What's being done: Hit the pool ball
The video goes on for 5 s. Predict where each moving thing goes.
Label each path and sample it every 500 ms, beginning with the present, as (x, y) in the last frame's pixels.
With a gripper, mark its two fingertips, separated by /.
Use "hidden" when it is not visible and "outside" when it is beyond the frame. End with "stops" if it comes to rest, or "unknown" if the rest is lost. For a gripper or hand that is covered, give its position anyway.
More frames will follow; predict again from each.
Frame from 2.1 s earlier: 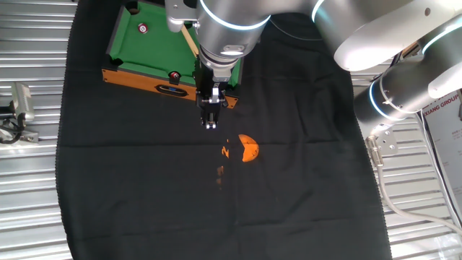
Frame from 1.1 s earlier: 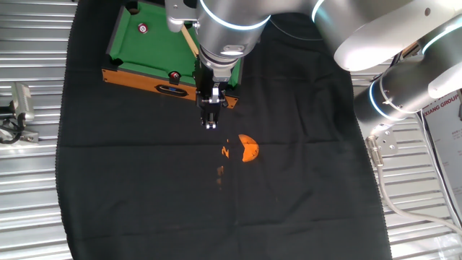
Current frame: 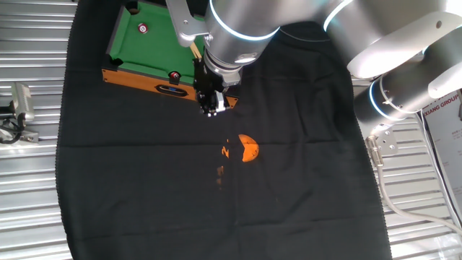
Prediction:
gripper: (204, 111)/(200, 98) (202, 104)/(202, 104) (202, 105)/(202, 105) (202, 105)/(202, 105) (202, 105)/(202, 105) (201, 105)/(201, 105) (203, 107)/(203, 107) (213, 106)/(213, 106) (217, 106)/(217, 106) stops

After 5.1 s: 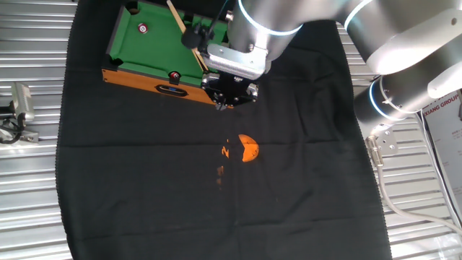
gripper: (220, 106)/(220, 106) (220, 99)/(220, 99) (223, 78)/(223, 78) (221, 71)/(221, 71) (218, 70)/(218, 70) (217, 68)/(217, 68) (216, 68)/(216, 68) (204, 63)/(204, 63) (205, 59)/(205, 59) (203, 61)/(203, 61) (202, 62)/(202, 62)

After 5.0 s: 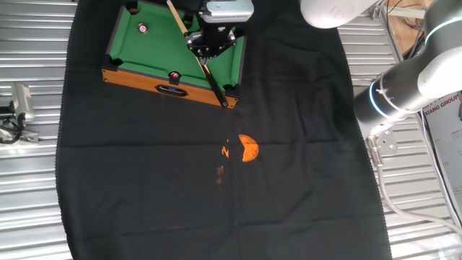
gripper: (202, 62)/(202, 62) (202, 62)/(202, 62) (205, 63)/(198, 64) (208, 63)/(195, 65) (209, 64)/(195, 66) (213, 65)/(200, 67) (212, 66)/(199, 67) (211, 67)/(197, 69) stops

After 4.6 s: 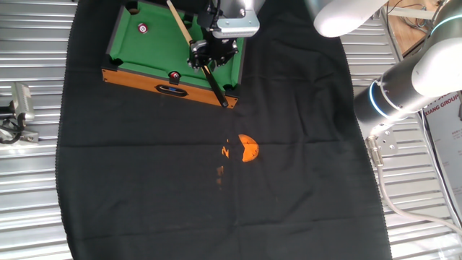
wooden pool cue with black handle: (198, 55) (198, 55) (198, 55) (199, 55) (199, 55) (199, 56) (198, 61) (196, 72) (193, 83) (188, 91) (181, 98)
gripper: (210, 69)/(197, 71) (210, 70)/(197, 72) (206, 71)/(199, 73) (206, 71)/(200, 72) (205, 72)/(200, 72) (205, 73)/(200, 73) (205, 80)/(200, 80) (204, 89)/(198, 90) (198, 102)/(192, 103) (195, 111)/(190, 113) (192, 114)/(186, 116)

